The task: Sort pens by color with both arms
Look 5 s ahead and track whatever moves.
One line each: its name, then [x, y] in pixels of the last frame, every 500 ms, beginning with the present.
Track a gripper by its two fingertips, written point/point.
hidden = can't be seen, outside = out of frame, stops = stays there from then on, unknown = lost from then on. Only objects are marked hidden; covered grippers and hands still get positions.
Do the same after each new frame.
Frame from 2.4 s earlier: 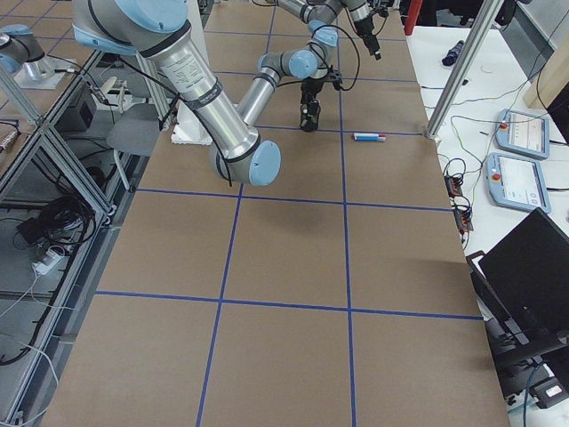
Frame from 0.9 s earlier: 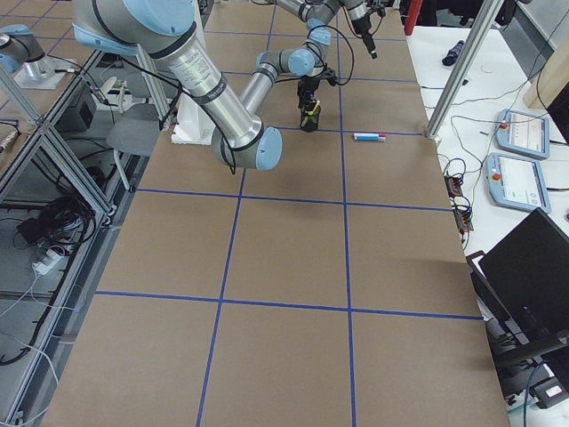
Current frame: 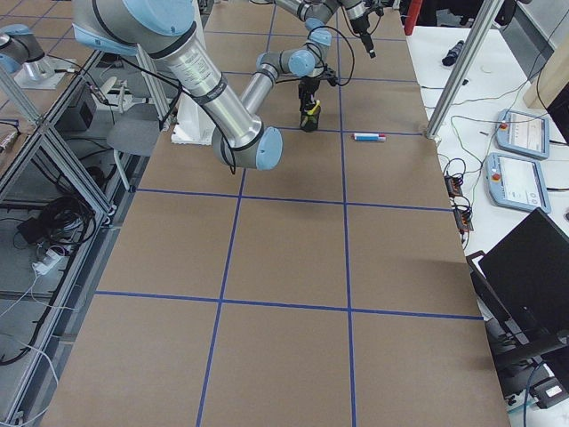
green highlighter pen: [310, 117] [310, 115] [310, 114] [311, 105] [322, 98] [339, 95] [356, 92] [363, 102] [370, 112] [373, 121] [372, 128]
robot's right gripper: [301, 111]/[304, 115] [302, 111]/[303, 114] [301, 108]/[303, 110] [299, 100]/[300, 102] [310, 87]/[311, 89] [328, 85]/[329, 88] [345, 88]/[345, 91] [363, 96]/[362, 99] [361, 110]/[361, 113] [361, 117]/[360, 119] [362, 118]/[361, 121]

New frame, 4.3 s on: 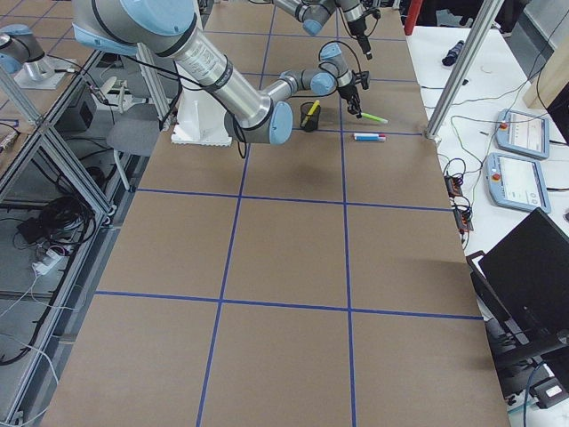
green highlighter pen: [373, 117] [372, 125] [372, 130] stops
robot's left gripper: [366, 55]/[370, 60] [366, 57]/[370, 62] [367, 57]/[371, 62] [360, 59]/[364, 63] [337, 62]/[342, 68] [321, 71]/[328, 80] [324, 87]/[332, 99] [321, 92]/[327, 103] [320, 97]/[324, 103] [317, 99]/[320, 105] [315, 101]/[318, 106]
robot's right gripper: [360, 115]/[360, 117] [362, 119]/[361, 121] [362, 112]/[362, 120] [371, 102]/[370, 117] [375, 112]/[372, 126] [374, 119]/[371, 134] [372, 125]/[371, 140] [371, 127]/[370, 142] stops

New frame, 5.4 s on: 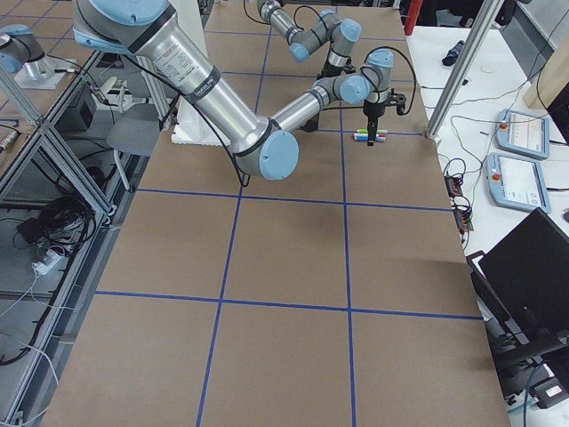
robot's left gripper: [315, 101]/[318, 106] [316, 102]/[317, 104] [313, 94]/[314, 96] [309, 69]/[310, 71] [332, 50]/[333, 52] [367, 44]/[368, 45] [390, 57]/[392, 59] [398, 80]/[400, 81] [390, 92]/[392, 93] [386, 96]/[388, 97] [382, 100]/[384, 100]
robot's right gripper: [370, 131]/[370, 145] [370, 132]/[369, 147] [370, 132]/[370, 147] [371, 132]/[371, 146] [372, 131]/[372, 146] [375, 130]/[375, 146] [378, 132]/[377, 149] [378, 136]/[378, 153] stops

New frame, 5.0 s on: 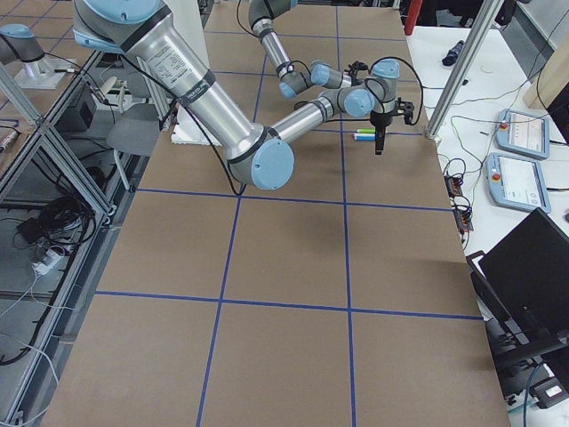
robot's left gripper: [383, 100]/[385, 100] [379, 103]/[381, 104] [378, 104]/[381, 105] [374, 97]/[381, 104] [377, 81]/[381, 92] [383, 58]/[387, 68] [383, 36]/[382, 46] [381, 8]/[376, 21] outside outside/[350, 2] outside/[339, 3]
robot's right gripper: [378, 138]/[378, 154] [378, 138]/[378, 155] [378, 139]/[378, 155] [380, 139]/[380, 156] [386, 140]/[389, 157] [390, 135]/[392, 153] [389, 151]/[392, 170] [389, 186]/[389, 208] [385, 217]/[385, 243] [375, 240]/[371, 269] [350, 271]/[344, 302]

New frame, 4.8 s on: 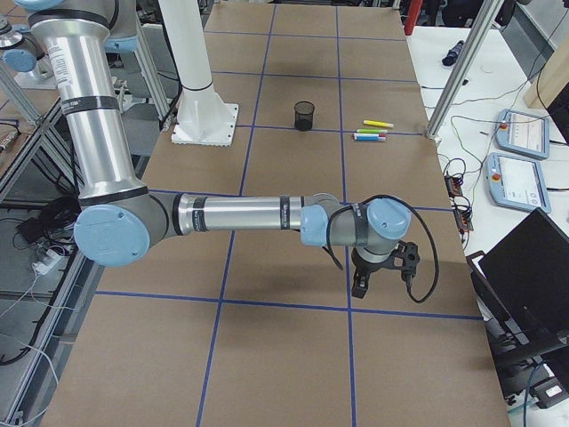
robot's left gripper: outside/[344, 2] outside/[333, 5] outside/[333, 5] outside/[331, 5] stops
robot's right gripper: [360, 261]/[354, 292] [340, 271]/[332, 302] [340, 254]/[333, 284] [340, 251]/[333, 281] [337, 254]/[330, 284] stops

